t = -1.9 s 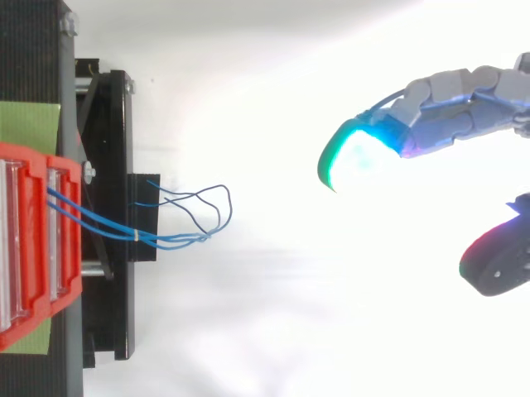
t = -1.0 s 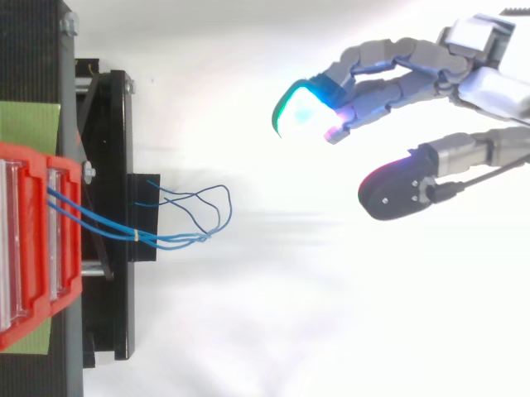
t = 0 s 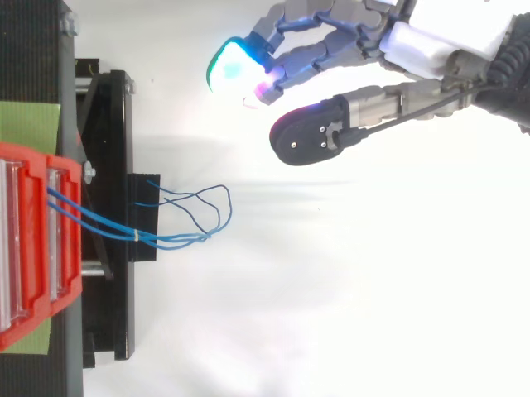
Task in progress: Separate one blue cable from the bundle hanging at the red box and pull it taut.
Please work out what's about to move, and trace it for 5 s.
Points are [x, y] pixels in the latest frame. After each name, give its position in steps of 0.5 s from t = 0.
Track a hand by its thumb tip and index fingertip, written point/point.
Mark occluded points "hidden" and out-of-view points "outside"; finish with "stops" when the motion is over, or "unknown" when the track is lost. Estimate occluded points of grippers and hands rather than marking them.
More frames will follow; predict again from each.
blue cable: [170, 230] [170, 230] [170, 230] [170, 231] [169, 236] [166, 251] [169, 264] [171, 268] [172, 262] [170, 255] [166, 248]
blue cable: [161, 233] [161, 233] [161, 233] [161, 234] [161, 239] [160, 255] [163, 268] [165, 271] [167, 266] [165, 260] [161, 253]
blue cable with yellow band: [157, 237] [157, 237] [157, 237] [157, 238] [157, 243] [156, 258] [158, 272] [160, 276] [163, 271] [162, 264] [159, 258]
robot hand: [268, 139]/[220, 94] [246, 183]/[195, 127] [230, 237]/[177, 176] [213, 284]/[162, 225] [195, 307]/[147, 251] [186, 324]/[147, 272] [189, 334]/[155, 289] [193, 331]/[162, 295] [194, 314]/[172, 293] [181, 299]/[168, 288] [162, 289]/[152, 281]

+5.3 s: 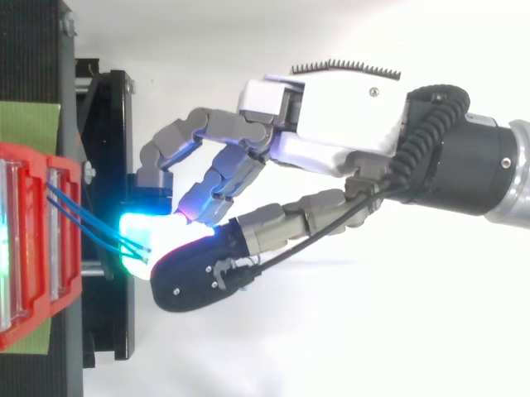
blue cable: [163, 243] [165, 267] [164, 269] [161, 269] [160, 265] [159, 258] [157, 251] [158, 252] [157, 261] [162, 258] [161, 257]
blue cable: [159, 249] [160, 272] [160, 273] [157, 274] [156, 270] [155, 263] [154, 257] [155, 259] [153, 267] [158, 263] [157, 262]
blue cable with yellow band: [157, 254] [157, 277] [157, 281] [157, 291] [149, 291] stops
robot hand: [151, 282]/[142, 276] [153, 316]/[139, 292] [161, 323]/[144, 289] [172, 330]/[146, 289] [159, 319]/[147, 289] [160, 311]/[150, 285] [161, 303]/[154, 282] [165, 306]/[154, 283] [171, 319]/[147, 286] [157, 282]/[151, 289] [157, 285]/[152, 289]

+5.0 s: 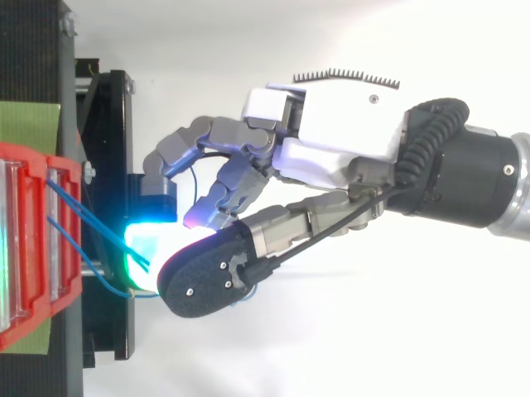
blue cable: [161, 257] [179, 264] [167, 263] [162, 266] [161, 269] [161, 268] [162, 266] [162, 263] [159, 254] [159, 255] [161, 258]
blue cable: [157, 262] [171, 269] [161, 272] [156, 278] [155, 281] [155, 280] [156, 278] [157, 274] [153, 266] [154, 266] [157, 269]
robot hand: [157, 285]/[152, 289] [158, 283]/[153, 289] [159, 293]/[149, 295] [165, 316]/[146, 299] [166, 323]/[143, 300] [166, 322]/[146, 301] [167, 323]/[151, 301] [165, 320]/[159, 301] [153, 290]/[152, 295] [155, 289]/[155, 297] [165, 315]/[159, 301]

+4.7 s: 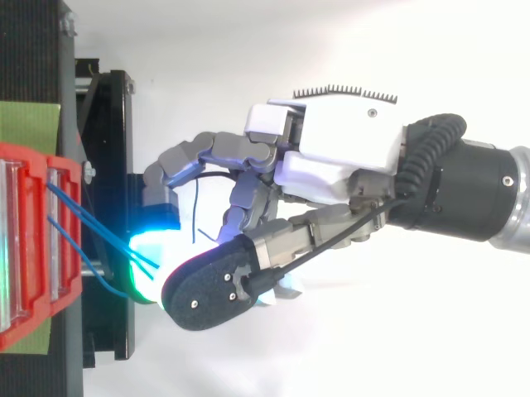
blue cable: [161, 257] [161, 259] [161, 259] [160, 251] [160, 249] [161, 248] [161, 243] [162, 240] stops
blue cable: [156, 268] [157, 270] [157, 270] [152, 269] [154, 270] [155, 270] [157, 266] [158, 265] [157, 268] [161, 248] [160, 244]
robot hand: [161, 299]/[156, 300] [168, 325]/[161, 302] [171, 334]/[164, 304] [166, 317]/[158, 298] [172, 325]/[167, 301] [180, 324]/[171, 301] [181, 309]/[174, 296] [181, 289]/[180, 296] stops

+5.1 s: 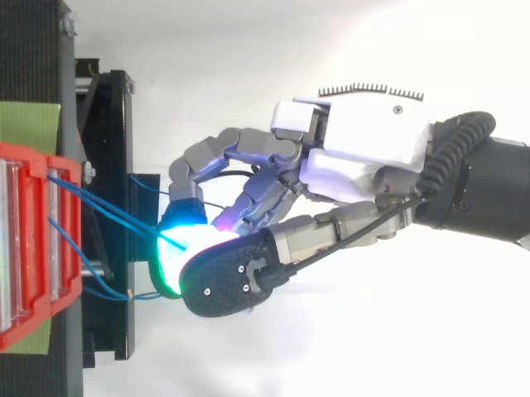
blue cable: [160, 244] [160, 249] [161, 252] stops
robot hand: [179, 286]/[180, 294] [181, 285]/[183, 293] [188, 281]/[191, 288] [197, 277]/[199, 282] [204, 273]/[206, 278] stops

